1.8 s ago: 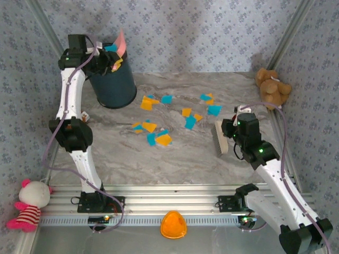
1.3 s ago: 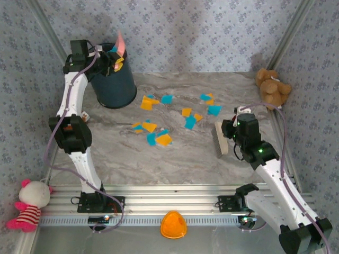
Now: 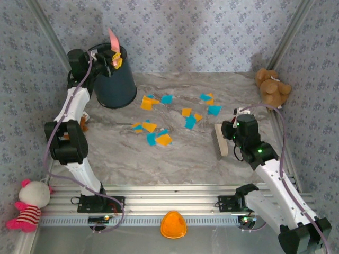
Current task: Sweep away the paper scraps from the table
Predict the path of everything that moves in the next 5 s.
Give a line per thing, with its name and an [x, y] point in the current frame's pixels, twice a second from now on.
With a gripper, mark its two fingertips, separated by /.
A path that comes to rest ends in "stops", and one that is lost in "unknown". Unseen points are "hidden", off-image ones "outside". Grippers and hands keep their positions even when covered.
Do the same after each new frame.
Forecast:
pink dustpan: [111, 49] [110, 50] [110, 47] [111, 43] [113, 58] [113, 81] [110, 88] [109, 89] [109, 90] [111, 90] [117, 93]
beige hand brush: [221, 140] [221, 140] [220, 139] [215, 138] [193, 135] [164, 130] [142, 127] [140, 128] [149, 129] [164, 132] [177, 134]
orange paper scrap: [164, 140] [164, 140] [164, 140] [164, 140] [164, 140] [164, 140] [164, 140] [164, 140] [164, 140] [171, 140] [183, 142]
orange paper scrap: [149, 126] [149, 126] [149, 126] [149, 126] [149, 126] [149, 126] [149, 126] [150, 127] [156, 128] [168, 129] [181, 130]
blue paper scrap: [164, 136] [164, 136] [164, 136] [164, 136] [164, 136] [164, 136] [164, 136] [164, 136] [164, 136] [171, 137] [185, 138]
robot's left gripper: [121, 59]/[120, 54] [121, 57]/[119, 53] [120, 56]/[119, 52] [118, 54]/[118, 49] [115, 74]/[118, 71] [114, 103]/[117, 102] [110, 108]/[114, 108] [110, 109]/[114, 108] [110, 109]/[114, 108] [111, 109]/[115, 109] [115, 111]/[119, 111]
robot's right gripper: [225, 123]/[230, 124] [225, 123]/[230, 124] [225, 123]/[230, 124] [221, 121]/[225, 121] [198, 117]/[202, 117] [168, 111]/[171, 112] [145, 107]/[148, 108] [146, 109]/[149, 111] [157, 112]/[161, 114] [170, 115]/[174, 116] [182, 116]/[186, 117]

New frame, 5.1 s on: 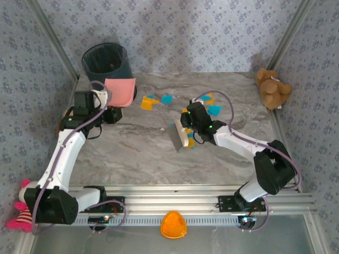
pink dustpan: [119, 94] [135, 102] [146, 120] [156, 140] [164, 153] [165, 152] [167, 151] [168, 150] stops
beige hand brush: [180, 134] [185, 133] [197, 136] [211, 139] [219, 141] [213, 141] [207, 141] [201, 142] [194, 142] [192, 142] [191, 143]
orange paper scrap: [187, 142] [193, 143] [194, 143] [194, 143] [194, 143] [194, 143] [191, 143] [184, 145] [178, 147] [175, 148] [175, 148]
blue paper scrap: hidden [186, 144] [186, 144] [186, 144] [186, 144] [186, 144] [184, 145] [178, 146] [173, 149] [170, 150] [170, 150]
orange paper scrap: [185, 130] [190, 130] [191, 130] [190, 130] [190, 130] [190, 130] [189, 130] [184, 130] [179, 131] [176, 132] [176, 132]
blue paper scrap: [188, 139] [194, 139] [195, 139] [195, 139] [195, 139] [195, 139] [192, 140] [186, 141] [179, 144] [176, 145] [176, 145]
robot's left gripper: [117, 113]/[121, 112] [127, 119]/[131, 119] [139, 133]/[142, 134] [143, 147]/[145, 150] [145, 159]/[147, 163] [148, 156]/[150, 159] [150, 155]/[152, 158] [151, 154]/[154, 157] stops
robot's right gripper: [184, 116]/[188, 117] [189, 116]/[193, 116] [206, 116]/[210, 117] [219, 120]/[224, 121] [219, 125]/[224, 125] [211, 125]/[216, 124] [204, 125]/[209, 124] [197, 126]/[201, 125] [190, 127]/[195, 126] [194, 124]/[198, 124] [189, 127]/[194, 126]

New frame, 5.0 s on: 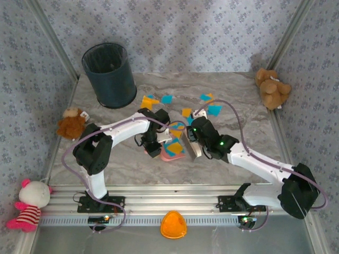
pink dustpan: [168, 148] [167, 147] [164, 145] [162, 141] [164, 139] stops
beige hand brush: [191, 143] [187, 142] [189, 137] [197, 123] [193, 121] [189, 123] [185, 126] [185, 127] [188, 123] [185, 126] [183, 130]
orange paper scrap: [175, 148] [169, 147] [164, 146] [162, 143] [164, 141] [164, 141] [164, 141] [162, 142] stops
blue paper scrap: [170, 150] [166, 149] [161, 147] [160, 144] [162, 142] [162, 142] [162, 142] hidden hidden hidden hidden
orange paper scrap: [176, 132] [175, 133] [174, 133] [177, 132] [176, 133] [175, 134] [174, 136] [172, 140] stops
blue paper scrap: [176, 145] [172, 145] [168, 143] [166, 140] [168, 138] [168, 138] [167, 139] stops
blue and orange paper scrap: [176, 127] [175, 126] [174, 125] [176, 125] [175, 126] [174, 126] [172, 128] [168, 133] stops
robot's left gripper: [151, 153]/[154, 156] [150, 153]/[153, 156] [147, 152]/[149, 155] [145, 150]/[148, 153] [147, 147]/[150, 150] stops
robot's right gripper: [190, 127]/[194, 126] [183, 128]/[187, 127] [190, 121]/[194, 121] [195, 107]/[200, 106] [189, 104]/[193, 103] [183, 107]/[187, 106] [178, 110]/[182, 108] [179, 110]/[183, 108] [184, 106]/[189, 105] [182, 113]/[186, 112] [178, 115]/[182, 114]

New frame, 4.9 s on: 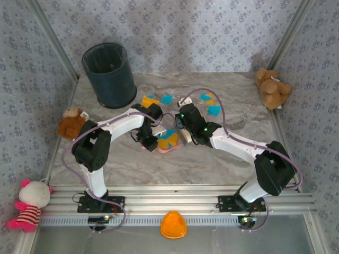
pink dustpan: [165, 139] [165, 139] [166, 140] [167, 140] [167, 138] [168, 128] [163, 109] [151, 86] [138, 74] [125, 64] [116, 55]
beige hand brush: [183, 129] [181, 131] [179, 133] [181, 133] [189, 132] [200, 133] [203, 134] stops
orange paper scrap: [162, 143] [162, 143] [163, 144] [164, 145] [166, 142] [165, 132] [160, 113] [149, 90] [137, 77] [125, 66] [116, 56]
orange paper scrap: [172, 140] [171, 140] [169, 142] [170, 143] [172, 140] [173, 129] [168, 108] [155, 84] [143, 71] [130, 61] [119, 51]
blue and orange paper scrap: [167, 133] [166, 134] [165, 136] [166, 136] [168, 133] [168, 123] [161, 103] [148, 81] [135, 70] [122, 60] [112, 52]
robot's left gripper: [148, 148]/[151, 150] [149, 148]/[152, 150] [150, 149]/[152, 151] [151, 148]/[153, 151] [152, 148]/[155, 150] [153, 139]/[156, 141] [151, 122]/[154, 124] [141, 102]/[145, 103] [134, 90]/[137, 90] [125, 81]/[128, 79] [119, 73]/[122, 70]
robot's right gripper: [178, 115]/[183, 114] [176, 116]/[180, 115] [176, 118]/[180, 117] [181, 117]/[185, 116] [190, 116]/[194, 116] [203, 117]/[207, 117] [205, 119]/[209, 119] stops

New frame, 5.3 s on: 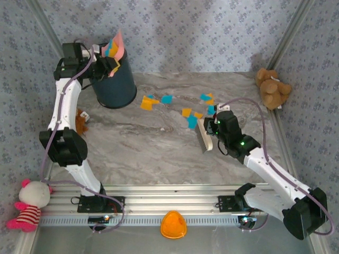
pink dustpan: [113, 51] [114, 50] [113, 49] [112, 47] [111, 48] [109, 50] [109, 51] [110, 49] [117, 52] [126, 67] [135, 90]
robot's left gripper: [117, 68]/[119, 65] [119, 66]/[120, 62] [120, 64]/[120, 60] [120, 60]/[120, 56] [120, 60]/[118, 56] [119, 59]/[117, 55] [118, 57]/[116, 53] [120, 64]/[119, 60] [121, 65]/[122, 61] [126, 84]/[130, 83] [126, 106]/[130, 106]

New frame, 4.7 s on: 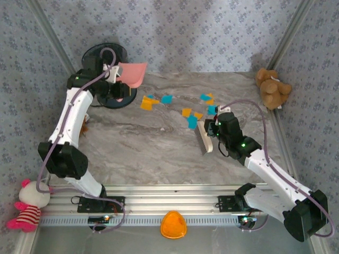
pink dustpan: [130, 77] [140, 101] [147, 112] [148, 113] [148, 114] [148, 114] [149, 115] [149, 115] [150, 116] [152, 120] [160, 128]
beige hand brush: [204, 137] [201, 136] [188, 124] [184, 110] [188, 111] [198, 121] [202, 119] [202, 110] [205, 113] [211, 120] [215, 119]
blue paper scrap: [191, 122] [191, 122] [192, 122] [192, 122] [192, 122] [204, 126] [209, 128] [209, 128] [210, 128] [216, 131] [216, 131]
orange paper scrap: [186, 112] [186, 112] [186, 112] hidden hidden hidden hidden [200, 126] [201, 127] [208, 131] [206, 129]
robot's left gripper: [125, 94]/[129, 93] [130, 121]/[134, 122] [134, 127]/[138, 129] [135, 128]/[138, 130] [134, 128]/[138, 130] [135, 129]/[138, 131] [136, 129]/[139, 131] [136, 130]/[139, 132] [136, 130]/[140, 133] [138, 133]/[141, 135] [146, 138]/[149, 141]
robot's right gripper: [208, 121]/[212, 121] [205, 119]/[209, 119] [195, 106]/[198, 106] [194, 94]/[197, 96] [199, 97]/[202, 99] [210, 107]/[214, 110] [212, 109]/[215, 111] [215, 95]/[218, 97] [218, 100]/[221, 103] [225, 108]/[227, 110] [227, 103]/[230, 105]

